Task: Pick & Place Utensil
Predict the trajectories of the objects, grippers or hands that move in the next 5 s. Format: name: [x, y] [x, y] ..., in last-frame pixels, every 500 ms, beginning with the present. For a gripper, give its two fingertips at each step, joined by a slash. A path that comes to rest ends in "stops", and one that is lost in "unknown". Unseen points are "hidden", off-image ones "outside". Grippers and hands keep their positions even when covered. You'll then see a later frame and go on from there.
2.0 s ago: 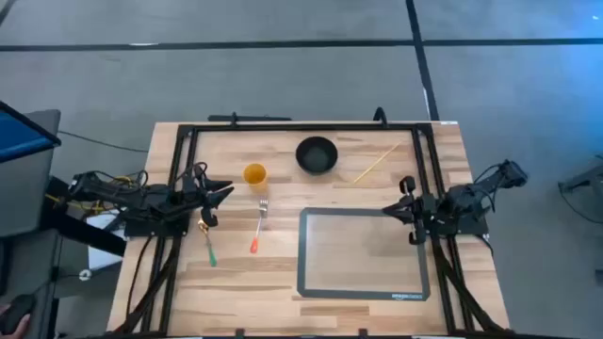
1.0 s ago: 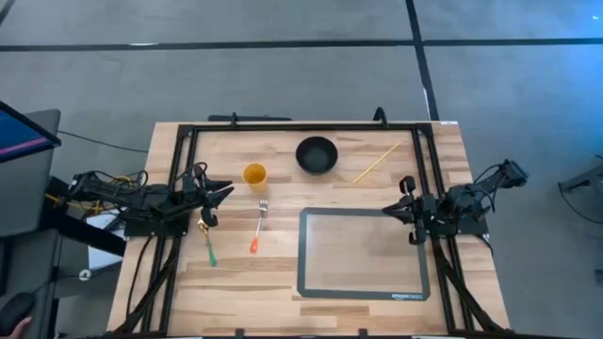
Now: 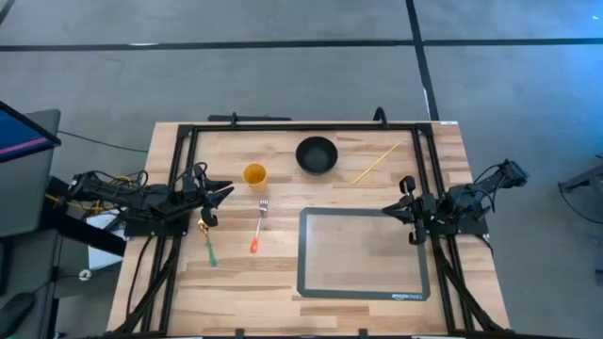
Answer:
robot's left gripper: [233, 183]/[234, 188] [233, 183]/[234, 188] [232, 182]/[233, 187] [232, 182]/[234, 187] [223, 172]/[226, 180] [220, 166]/[223, 176] [248, 172]/[252, 183] [255, 173]/[259, 184] [259, 170]/[262, 179] [264, 176]/[266, 184] [264, 174]/[266, 181]
robot's right gripper: [383, 212]/[383, 211] [383, 212]/[383, 211] [383, 212]/[383, 211] [385, 210]/[385, 209] [393, 187]/[393, 183] [402, 172]/[403, 162] [363, 179]/[364, 170] [329, 185]/[330, 176] [309, 180]/[312, 169] [308, 175]/[312, 165] [314, 170]/[315, 167]

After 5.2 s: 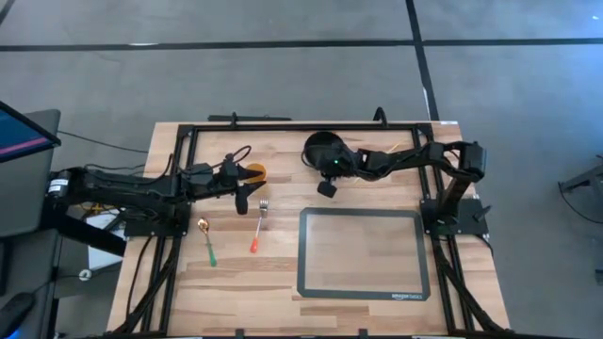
black bowl: [324, 151] [324, 160] [323, 169] [325, 188] [329, 213] [344, 227] [352, 243] [361, 257] [364, 261] stops
robot's left gripper: [264, 174]/[266, 181] [264, 173]/[266, 181] [264, 173]/[266, 180] [264, 166]/[267, 174] [262, 160]/[265, 169] stops
robot's right gripper: [316, 169]/[316, 169] [313, 171]/[313, 171] [317, 188]/[317, 187] [323, 209]/[323, 208] [334, 237]/[334, 237] [347, 248]/[347, 248] [357, 269]/[357, 268] [369, 284]/[369, 283] [366, 287]/[366, 287] [365, 289]/[365, 286] [364, 294]/[364, 287]

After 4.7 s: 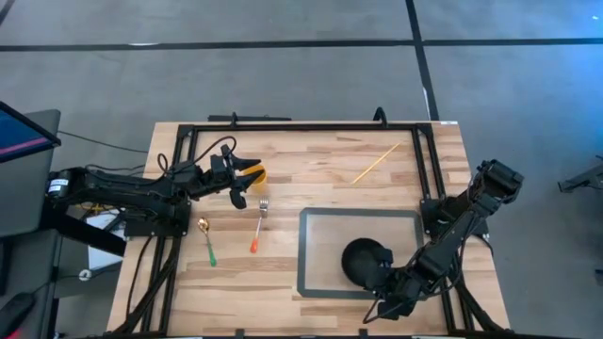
robot's left gripper: [262, 161]/[264, 170] [262, 161]/[264, 170] [262, 161]/[264, 170] [262, 161]/[264, 170] [263, 166]/[264, 175] [277, 183]/[280, 192] [290, 199]/[294, 208] [280, 212]/[284, 219] [267, 218]/[271, 225] [257, 217]/[262, 222] [257, 217]/[262, 222]
robot's right gripper: [365, 290]/[365, 285] [364, 294]/[364, 286] [355, 278]/[355, 269] [342, 243]/[342, 234] [336, 218]/[337, 210] [336, 210]/[338, 202] [336, 203]/[338, 195] stops

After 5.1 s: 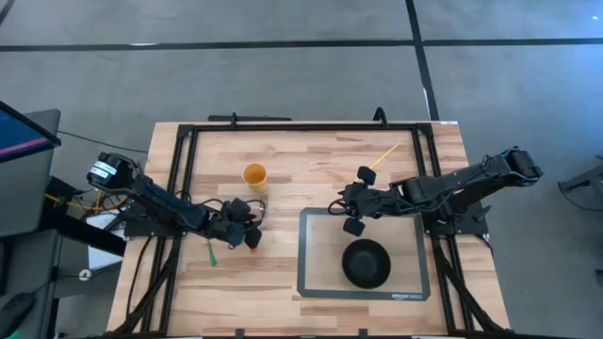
fork with orange handle: [259, 225] [260, 224] [261, 222] [261, 223] [260, 224] [260, 228] [266, 234] [278, 231] [290, 229] [297, 227] [296, 227]
robot's left gripper: [257, 218]/[262, 223] [257, 218]/[262, 223] [259, 221]/[259, 222] [259, 222]/[260, 223] [259, 221]/[261, 224] [261, 222]/[261, 223] [285, 234]/[286, 234] [294, 232]/[294, 232] [303, 233]/[303, 233] [302, 225]/[302, 226] [302, 226]/[302, 227]
robot's right gripper: [336, 202]/[338, 195] [336, 202]/[338, 195] [336, 202]/[338, 195] [336, 202]/[338, 195] [336, 202]/[338, 195] [336, 202]/[338, 195] [336, 204]/[338, 196] [343, 215]/[344, 207] [359, 234]/[360, 226] [340, 240]/[339, 231] [310, 236]/[309, 225]

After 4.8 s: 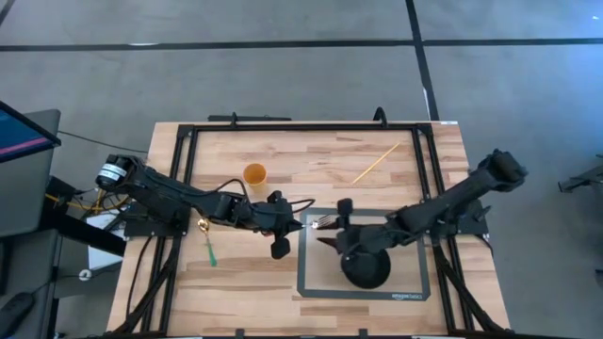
fork with orange handle: [297, 227] [296, 227] [296, 228] [296, 227] [295, 223] [297, 212] [326, 231] [347, 245] [355, 250] stops
robot's left gripper: [302, 226]/[302, 227] [301, 226]/[301, 226] [301, 226]/[301, 226] [302, 225]/[302, 227] [303, 224]/[303, 227] [298, 214]/[299, 221] [297, 218]/[297, 225] [299, 223]/[298, 230] [323, 240]/[319, 253] [333, 240]/[330, 249] [333, 237]/[330, 247]
robot's right gripper: [317, 238]/[316, 229] [304, 234]/[304, 220] [304, 228]/[303, 223] [304, 227]/[304, 223] [305, 227]/[305, 222] [308, 220]/[308, 215] [343, 235]/[343, 230] [361, 255]/[361, 249] [369, 259]/[370, 254] stops

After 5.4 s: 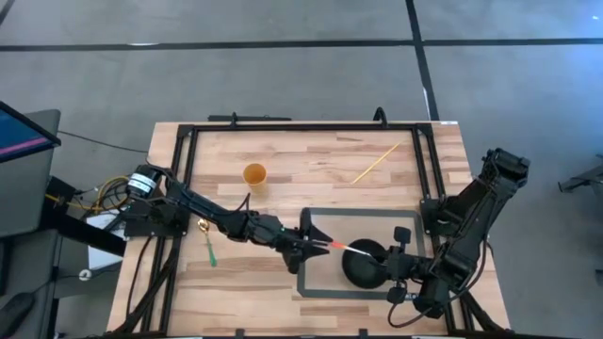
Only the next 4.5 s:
fork with orange handle: [359, 251] [357, 253] [355, 256] [354, 258] [351, 258] [347, 261] [343, 267] [338, 272] [345, 262] [347, 259]
robot's left gripper: [333, 242]/[329, 252] [332, 242]/[330, 249] [331, 247]/[330, 250] [328, 257]/[328, 257] [325, 256]/[325, 256] [322, 259]/[322, 259] [319, 260]/[319, 260] [318, 265]/[318, 265] [320, 254]/[320, 254] [320, 252]/[320, 252]
robot's right gripper: [369, 261]/[370, 256] [367, 264]/[368, 259] [366, 264]/[367, 258] [364, 266]/[365, 256] [362, 270]/[363, 255] [359, 266]/[361, 250] [365, 267]/[366, 250] [369, 272]/[369, 257] [362, 262]/[362, 261] [361, 265]/[361, 265]

